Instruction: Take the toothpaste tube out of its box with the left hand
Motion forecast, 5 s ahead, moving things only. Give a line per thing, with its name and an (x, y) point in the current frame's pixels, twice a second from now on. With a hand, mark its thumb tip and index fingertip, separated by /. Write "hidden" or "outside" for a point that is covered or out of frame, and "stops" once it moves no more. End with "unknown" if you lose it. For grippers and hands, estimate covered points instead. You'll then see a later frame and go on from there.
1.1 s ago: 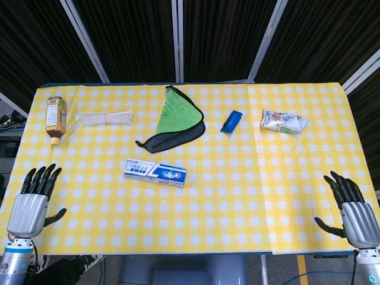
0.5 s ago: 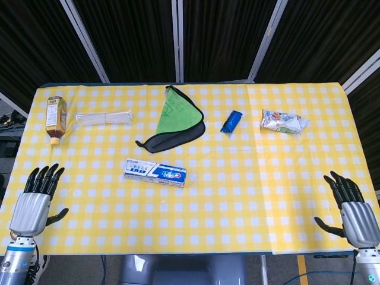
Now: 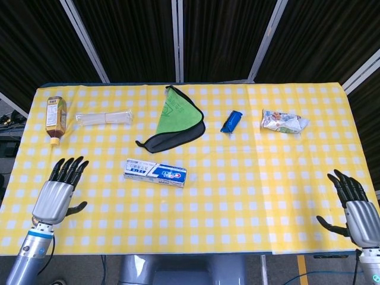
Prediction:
blue and white toothpaste box: (155, 173) (155, 173) (155, 173) (155, 173) (153, 175) (155, 167) (169, 153) (181, 144) (180, 136) (172, 134) (155, 162)
left robot hand: (86, 202)/(88, 162) (119, 190)/(129, 151) (146, 186)/(160, 150) (158, 188)/(173, 157) (153, 185)/(173, 164) (156, 179)/(176, 159) (175, 166)/(186, 144) (192, 156)/(193, 132) (191, 149)/(191, 123) (181, 148)/(184, 120) (156, 173)/(161, 149)
right robot hand: (317, 217)/(328, 174) (321, 215)/(334, 172) (330, 211)/(347, 168) (337, 208)/(357, 165) (339, 207)/(360, 164) (338, 207)/(358, 165) (338, 208)/(359, 165) (337, 207)/(358, 165) (335, 208)/(355, 165) (334, 209)/(352, 166) (330, 210)/(348, 168)

